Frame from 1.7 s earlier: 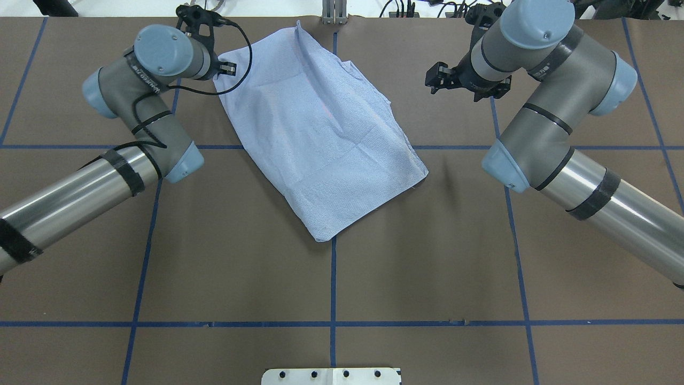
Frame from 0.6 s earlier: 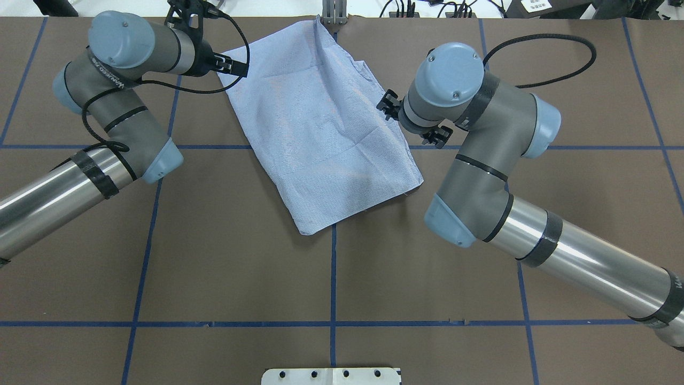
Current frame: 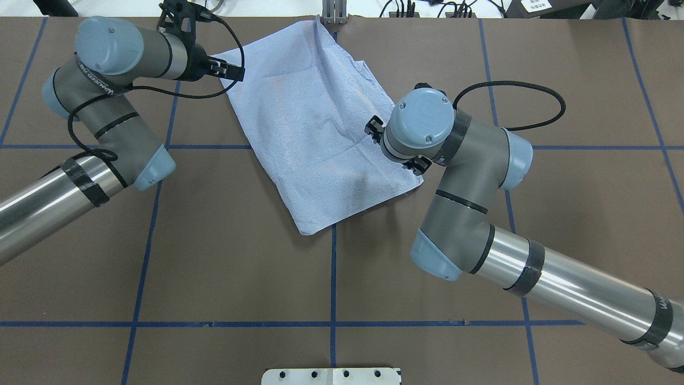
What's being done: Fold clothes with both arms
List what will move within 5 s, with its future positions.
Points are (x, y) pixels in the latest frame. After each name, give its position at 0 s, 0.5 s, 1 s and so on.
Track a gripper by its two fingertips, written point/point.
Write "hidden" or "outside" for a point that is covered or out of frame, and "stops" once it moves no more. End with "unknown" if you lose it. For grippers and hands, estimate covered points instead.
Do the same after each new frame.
light blue striped shirt: (316, 126) (316, 126) (316, 126) (316, 126) (316, 126) (316, 126) (317, 130) (320, 141) (323, 153) stops
robot's left gripper: (210, 62)/(244, 74) (210, 62)/(244, 73) (210, 62)/(244, 73) (210, 62)/(244, 74) (208, 64)/(242, 75) (207, 65)/(241, 77) (209, 66)/(243, 77) (213, 83)/(246, 94) (211, 112)/(244, 120) stops
robot's right gripper: (378, 141)/(405, 163) (383, 153)/(409, 174) (385, 161)/(411, 181) (383, 166)/(408, 186) (382, 169)/(405, 187) (389, 177)/(393, 180) (384, 175)/(385, 175) (383, 210)/(383, 210) (384, 229)/(385, 229) (397, 181)/(397, 181) (393, 163)/(417, 172)

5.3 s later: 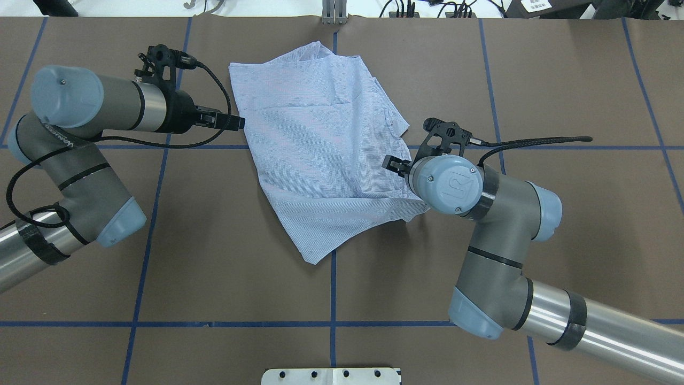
light blue striped shirt: (322, 149) (322, 149) (322, 149) (322, 149) (323, 152) (326, 159) (328, 164) stops
robot's left gripper: (212, 115)/(244, 123) (213, 115)/(246, 123) (214, 115)/(246, 123) (214, 115)/(247, 123) (214, 115)/(246, 124) (226, 130)/(259, 136) (242, 209)/(276, 212) (251, 261)/(286, 261) (268, 263)/(301, 262) (269, 263)/(301, 262) (280, 263)/(296, 262)
robot's right gripper: (396, 166)/(431, 180) (398, 177)/(431, 192) (401, 186)/(428, 198) (406, 191)/(422, 199) (411, 197)/(412, 197) (402, 221)/(403, 221) (399, 230)/(400, 230) stops

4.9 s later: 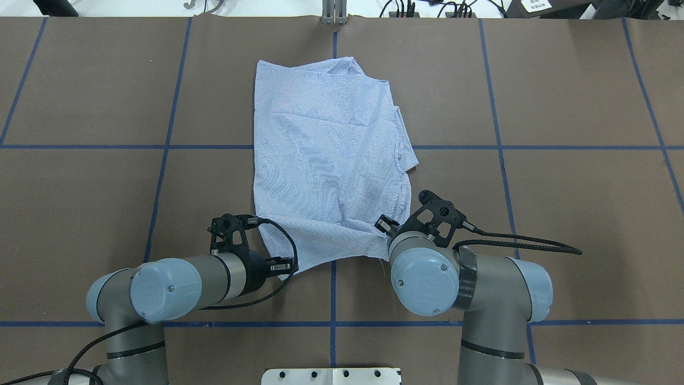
light blue striped shirt: (328, 164) (336, 173) (338, 208) (337, 211) (335, 199) (333, 189) (331, 176) stops
robot's left gripper: (275, 263)/(300, 262) (289, 262)/(290, 262) (275, 286)/(275, 286) (278, 289)/(279, 289) (278, 200)/(279, 200) (276, 160)/(276, 160) (273, 149)/(274, 149) (255, 133)/(280, 137) (198, 106)/(236, 121) (73, 67)/(112, 97) outside/(21, 100)
robot's right gripper: (401, 230)/(402, 230) (404, 233)/(405, 234) (415, 264)/(415, 265) (430, 248)/(431, 248) (416, 189)/(416, 189) (389, 143)/(389, 143) (382, 128)/(383, 129) (370, 113)/(390, 122) (415, 89)/(456, 101) (578, 92)/(629, 93) outside

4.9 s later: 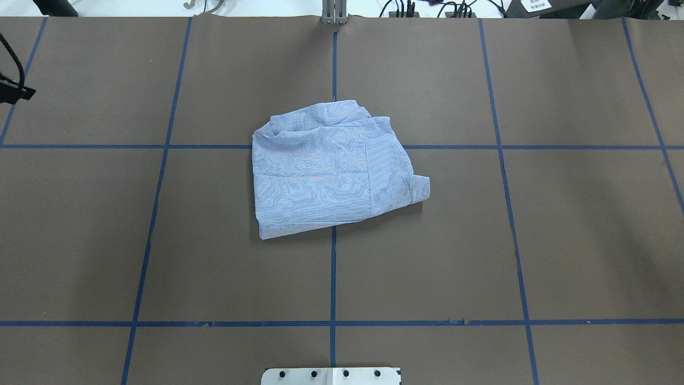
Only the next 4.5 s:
robot's left gripper: outside/(32, 94) outside/(5, 111) outside outside outside outside outside stops

